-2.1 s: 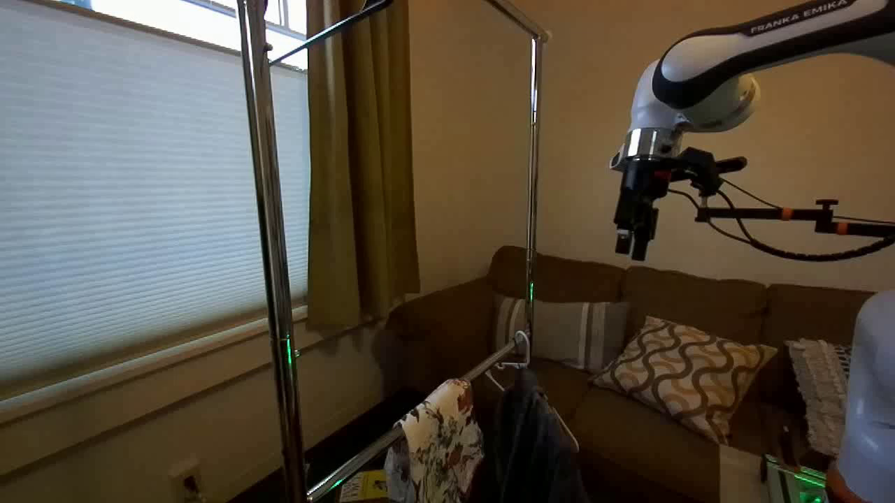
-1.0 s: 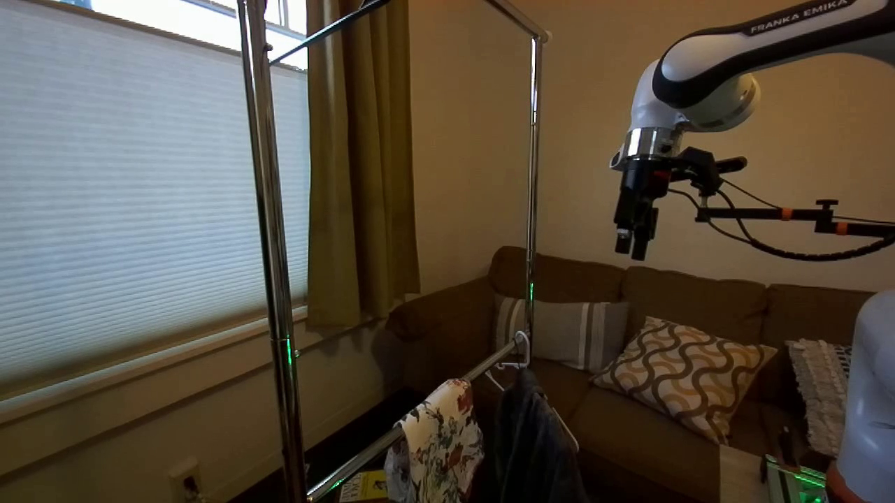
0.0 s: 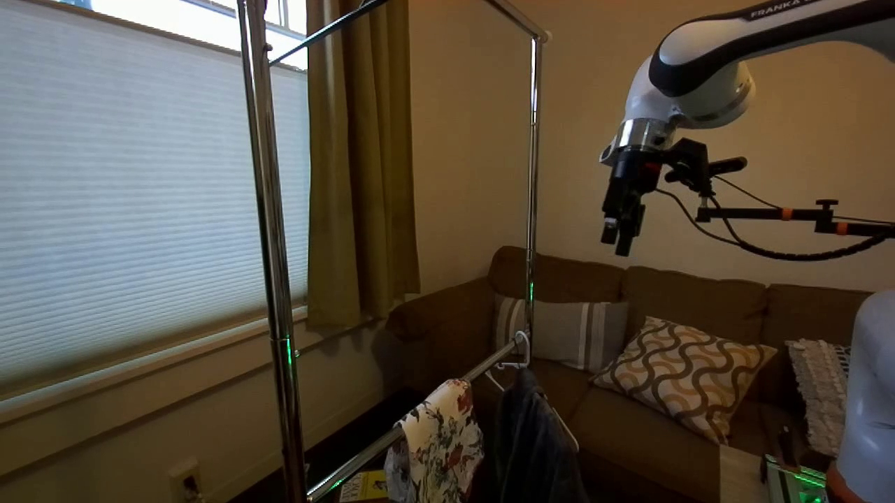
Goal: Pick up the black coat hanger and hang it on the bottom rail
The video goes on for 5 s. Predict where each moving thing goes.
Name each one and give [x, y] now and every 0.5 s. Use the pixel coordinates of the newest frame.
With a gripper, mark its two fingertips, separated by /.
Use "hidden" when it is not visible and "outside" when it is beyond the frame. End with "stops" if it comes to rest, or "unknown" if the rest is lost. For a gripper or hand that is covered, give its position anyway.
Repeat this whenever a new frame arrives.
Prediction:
gripper: [623, 257]/[611, 247] [600, 250]/[590, 234] [599, 250]/[590, 234] [563, 214]/[572, 186] [549, 114]/[577, 62] [464, 10]/outside outside outside outside [392, 27]/outside outside

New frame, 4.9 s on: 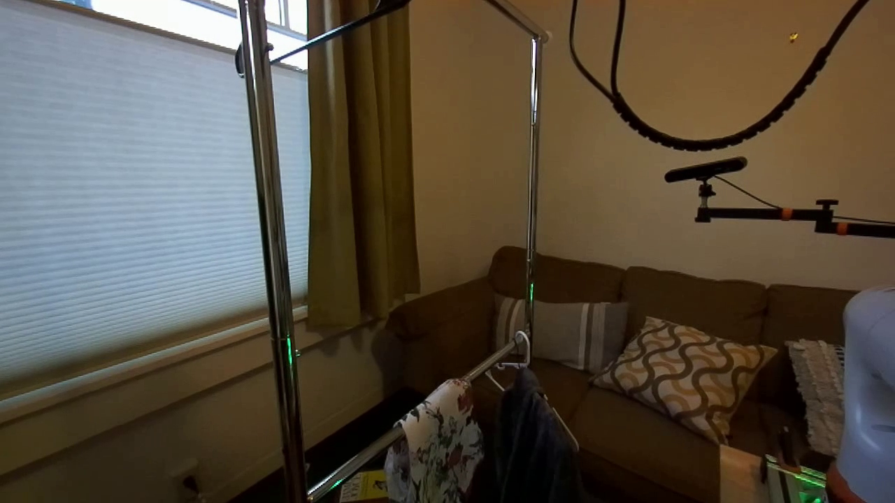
black coat hanger: [319, 20] [343, 24] [367, 29] [390, 33] [382, 18] [406, 23] [427, 30] [430, 29] [445, 32] [500, 42] [510, 73]
gripper: outside [395, 1]/outside outside [444, 43]/[440, 41] [438, 16]/[434, 13] [455, 1]/outside [484, 27]/[480, 25] outside outside outside [528, 35]/[524, 35]

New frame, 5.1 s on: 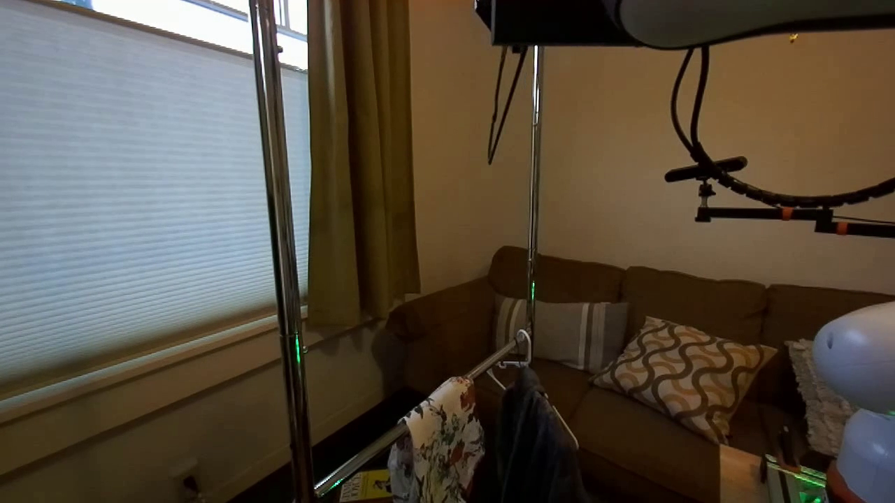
black coat hanger: [506, 84] [471, 139] [449, 196] [447, 227] [464, 249] [505, 311] [538, 365] [516, 405] [440, 451] [395, 475] [341, 473]
gripper: [518, 45]/[514, 45] [490, 110]/[487, 110] [483, 164]/[480, 164] [501, 169]/[498, 168] [519, 191]/[517, 191] [580, 215]/[579, 215] [588, 314]/[588, 315] [573, 337]/[572, 338] [493, 399]/[492, 401] [470, 437]/[469, 439] [461, 439]/[456, 446]

